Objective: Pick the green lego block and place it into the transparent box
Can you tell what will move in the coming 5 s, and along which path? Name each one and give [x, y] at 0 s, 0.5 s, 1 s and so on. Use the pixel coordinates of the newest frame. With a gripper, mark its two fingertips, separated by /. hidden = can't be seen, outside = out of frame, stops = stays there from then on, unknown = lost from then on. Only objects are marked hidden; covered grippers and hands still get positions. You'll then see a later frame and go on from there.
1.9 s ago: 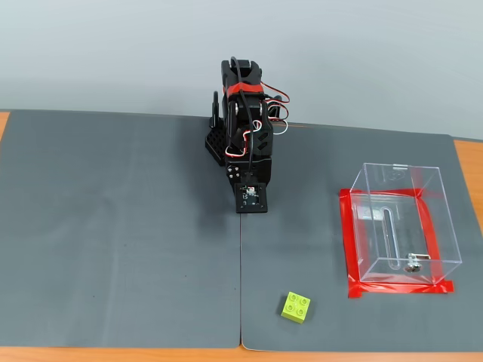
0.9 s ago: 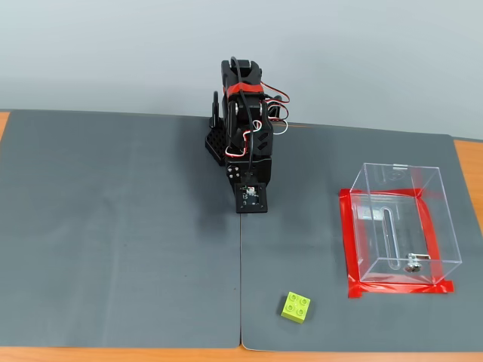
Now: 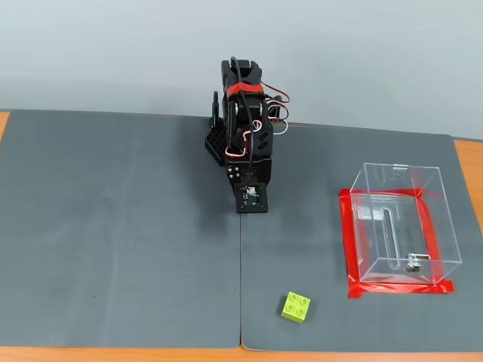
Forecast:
gripper: [248, 212]/[248, 212] [252, 213]/[251, 213] [274, 231]/[274, 231] [292, 254]/[292, 254] [300, 273]/[300, 273] [311, 283]/[310, 283] [314, 290]/[290, 290] [310, 286]/[274, 285] [313, 293]/[278, 293] [314, 303]/[280, 302] [311, 305]/[277, 303]

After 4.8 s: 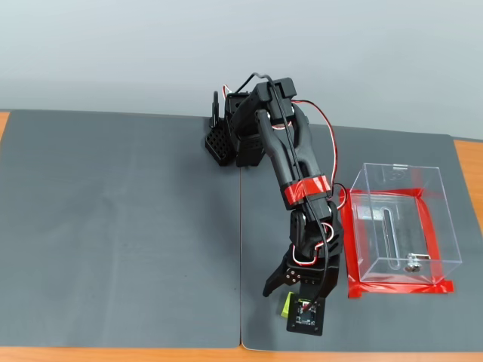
green lego block: [296, 308] [296, 308] [296, 308] [291, 304] [309, 294] [328, 284] [368, 260] [421, 221] [432, 200] [416, 218] [392, 264]
gripper: [314, 305]/[279, 304] [311, 307]/[277, 306] [309, 307]/[276, 306] [307, 309]/[292, 308] [315, 308]/[300, 308] [331, 303]/[315, 306] [387, 263]/[373, 271] [433, 218]/[425, 229] [437, 193]/[432, 204] [431, 197]/[426, 209] [431, 197]/[420, 219]

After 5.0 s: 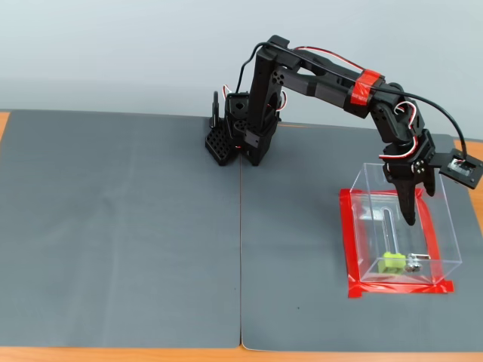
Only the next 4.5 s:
gripper: [431, 197]/[420, 219] [427, 204]/[427, 204] [359, 222]/[359, 222] [294, 213]/[294, 213] [262, 199]/[262, 199] [247, 217]/[247, 217] [249, 229]/[249, 229] [245, 223]/[245, 223] [248, 213]/[248, 213] [249, 213]/[249, 213]

